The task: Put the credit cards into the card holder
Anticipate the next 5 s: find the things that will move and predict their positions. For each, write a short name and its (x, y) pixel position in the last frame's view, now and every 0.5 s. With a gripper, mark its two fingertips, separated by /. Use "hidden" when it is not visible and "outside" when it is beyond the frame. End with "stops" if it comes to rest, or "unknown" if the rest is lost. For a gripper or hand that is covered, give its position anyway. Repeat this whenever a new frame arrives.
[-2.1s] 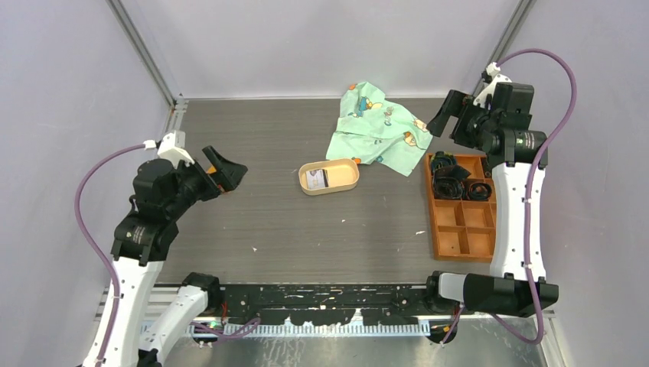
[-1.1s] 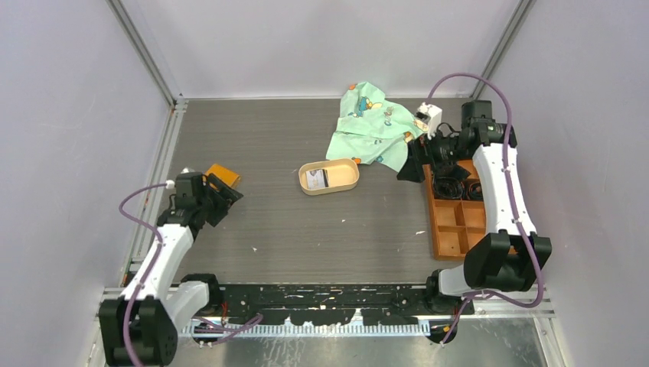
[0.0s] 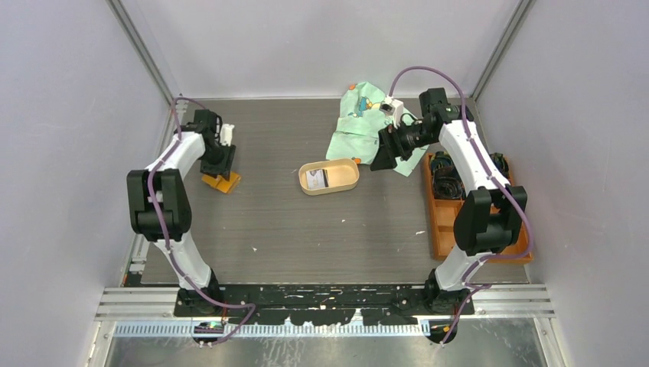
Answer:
orange card holder: (221, 180) (221, 180) (221, 180) (221, 180) (225, 182) (259, 201) (294, 219) (320, 229) (337, 229) (343, 231) (338, 236)
robot's left gripper: (218, 177)/(229, 179) (217, 182)/(226, 185) (216, 180)/(224, 182) (217, 181)/(224, 183) (219, 182)/(220, 183) (247, 187)/(247, 188) (289, 209)/(290, 210) (331, 205)/(332, 205) (340, 209)/(340, 210) (314, 227)/(315, 227) (313, 232)/(313, 232)
robot's right gripper: (371, 168)/(381, 158) (370, 168)/(380, 158) (369, 168)/(379, 158) (368, 168)/(378, 158) (367, 167)/(377, 157) (352, 176)/(357, 163) (321, 196)/(327, 180) (347, 190)/(354, 186) (368, 203)/(370, 203) (346, 222)/(347, 221) (337, 231)/(338, 229)

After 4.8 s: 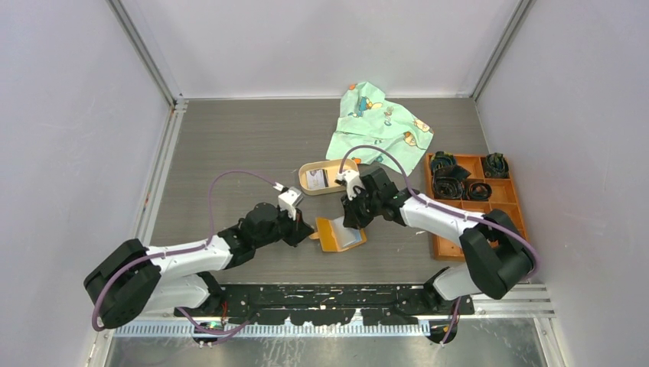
orange card holder: (340, 234) (337, 237) (332, 236) (334, 236) (333, 236) (332, 236) (328, 233) (324, 230) stops
robot's left gripper: (313, 229)/(313, 229) (305, 230)/(312, 232) (294, 219)/(299, 220) (315, 223)/(320, 225) (299, 220)/(312, 223) (305, 226)/(323, 229) (311, 232)/(316, 232) (307, 227)/(307, 227) (305, 221)/(306, 221) (306, 225)/(306, 225) (309, 227)/(309, 227)
robot's right gripper: (344, 224)/(345, 223) (330, 235)/(331, 233) (322, 234)/(323, 232) (321, 232)/(323, 230) (321, 233)/(323, 230) (319, 231)/(321, 228) (318, 230)/(321, 228) (329, 210)/(335, 207) (335, 207)/(343, 207) (334, 214)/(341, 214) (333, 217)/(336, 218)

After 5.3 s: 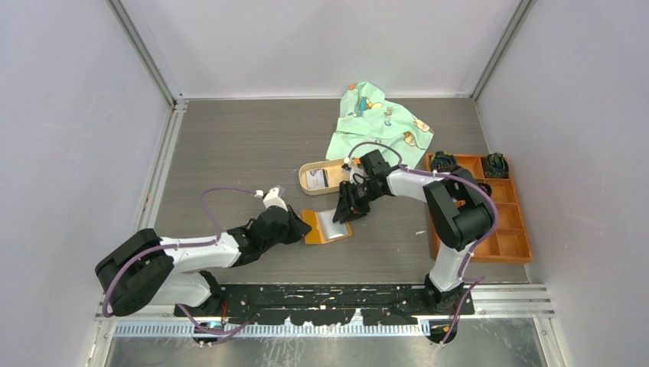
orange card holder: (327, 226) (328, 226) (330, 226) (330, 227) (326, 228) (326, 229) (332, 227) (336, 227) (337, 227) (340, 226) (342, 225)
robot's left gripper: (309, 227)/(310, 227) (310, 227)/(310, 227) (313, 227)/(313, 227) (305, 230)/(316, 227) (303, 231)/(317, 229) (309, 234)/(312, 233) (313, 235)/(314, 235) (314, 232)/(318, 231) (299, 208)/(306, 207) (315, 201)/(319, 200) (313, 198)/(318, 196)
robot's right gripper: (334, 220)/(340, 221) (334, 225)/(340, 225) (323, 221)/(328, 222) (312, 224)/(318, 227) (307, 217)/(311, 221) (303, 219)/(306, 221) (315, 220)/(318, 219) (323, 224)/(327, 223) (324, 229)/(328, 227) (327, 221)/(330, 220) (331, 219)/(335, 218)

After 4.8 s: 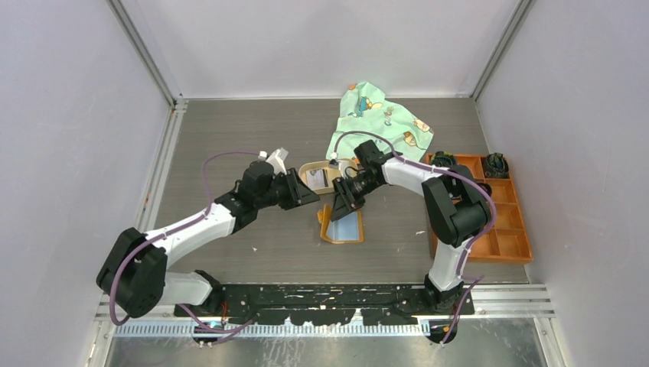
robot's left gripper: (314, 199)/(319, 197) (310, 198)/(316, 196) (304, 197)/(310, 195) (284, 188)/(296, 183) (296, 181)/(305, 177) (304, 183)/(304, 183) (305, 186)/(305, 186) (305, 187)/(306, 186) (301, 189)/(302, 188) stops
robot's right gripper: (331, 220)/(335, 218) (331, 220)/(335, 219) (335, 216)/(339, 215) (333, 179)/(340, 177) (323, 175)/(334, 177) (315, 174)/(327, 176) (317, 174)/(330, 175) (311, 175)/(322, 178) (308, 171)/(316, 175) (307, 176)/(312, 179) (309, 185)/(315, 187)

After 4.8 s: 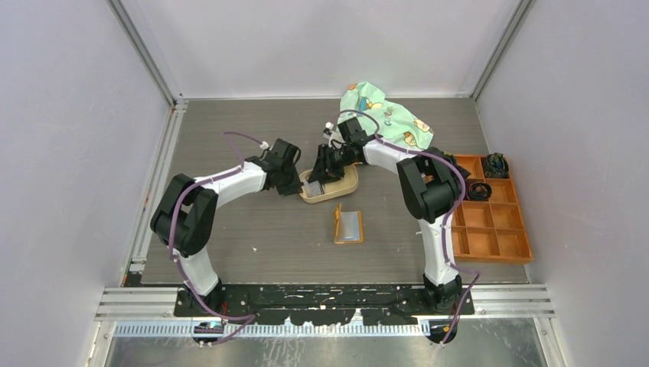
orange credit card: hidden hidden hidden (320, 181) (321, 181) (325, 179) (325, 180) (324, 182) (321, 187) (317, 198) (314, 208)
robot's left gripper: (301, 191)/(302, 191) (299, 192)/(300, 192) (294, 187)/(303, 184) (286, 180)/(295, 177) (284, 181)/(293, 177) (281, 176)/(289, 172) (278, 172)/(292, 165) (306, 172)/(312, 170) (318, 172)/(318, 172) (313, 178)/(313, 178) (310, 198)/(310, 198)
robot's right gripper: (309, 182)/(315, 184) (308, 190)/(309, 190) (315, 182)/(316, 182) (316, 183)/(319, 184) (317, 182)/(319, 183) (326, 182)/(326, 182) (331, 169)/(331, 169) (324, 180)/(324, 180) (324, 184)/(324, 184) (335, 188)/(335, 183) (374, 213)/(374, 213)

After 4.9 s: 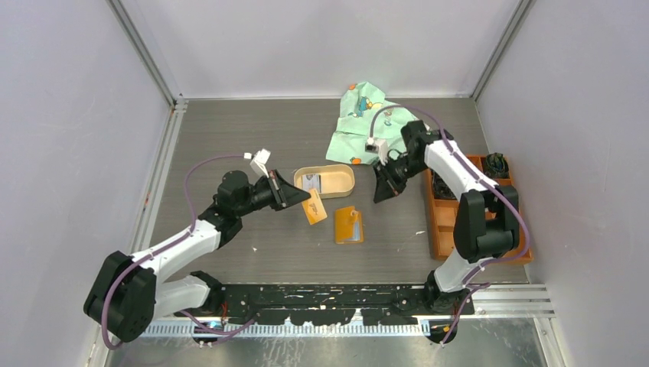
orange card holder: (349, 225) (343, 225) (338, 225) (331, 226) (327, 227) (330, 226) (341, 220) (349, 213) (341, 216) (333, 218) (329, 220)
orange credit card: (314, 206) (314, 213) (313, 221) (311, 222) (304, 224) (295, 227) (294, 229) (296, 229) stops
robot's left gripper: (310, 195)/(310, 195) (312, 206)/(312, 206) (312, 209)/(313, 209) (320, 215)/(321, 215) (295, 210)/(295, 210) (292, 215)/(292, 215) (289, 215)/(290, 215) (290, 219)/(290, 219) (289, 217)/(289, 217) (292, 217)/(293, 217) (300, 218)/(300, 218)
robot's right gripper: (374, 201)/(374, 201) (352, 221)/(352, 221) (318, 217)/(318, 217) (316, 228)/(317, 228) (322, 226)/(327, 223) (329, 235)/(331, 232) (349, 212)/(349, 211) (330, 231)/(337, 225) (311, 233)/(322, 229) (306, 218)/(314, 217) (311, 215)/(313, 214)

